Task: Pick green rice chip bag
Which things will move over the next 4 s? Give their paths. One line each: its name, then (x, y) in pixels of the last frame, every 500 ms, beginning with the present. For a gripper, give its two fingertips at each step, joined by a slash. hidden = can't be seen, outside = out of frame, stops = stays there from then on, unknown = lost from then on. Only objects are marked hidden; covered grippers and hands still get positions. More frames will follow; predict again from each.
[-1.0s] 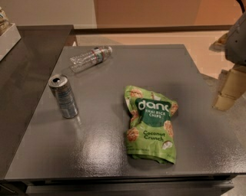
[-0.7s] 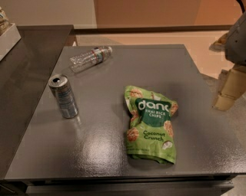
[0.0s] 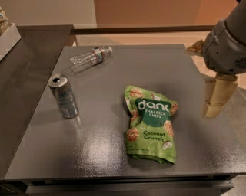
green rice chip bag: (151, 125) (151, 125) (151, 125) (151, 125) (151, 125) (153, 126) (156, 122) (157, 110) (155, 87)
robot gripper: (186, 52)/(206, 117) (156, 65)/(195, 134) (133, 86)/(190, 145) (120, 106)/(188, 150) (118, 118)/(188, 148) (130, 125)/(181, 144) (136, 122)/(177, 139) (138, 107)/(175, 128) (135, 78)/(175, 105)

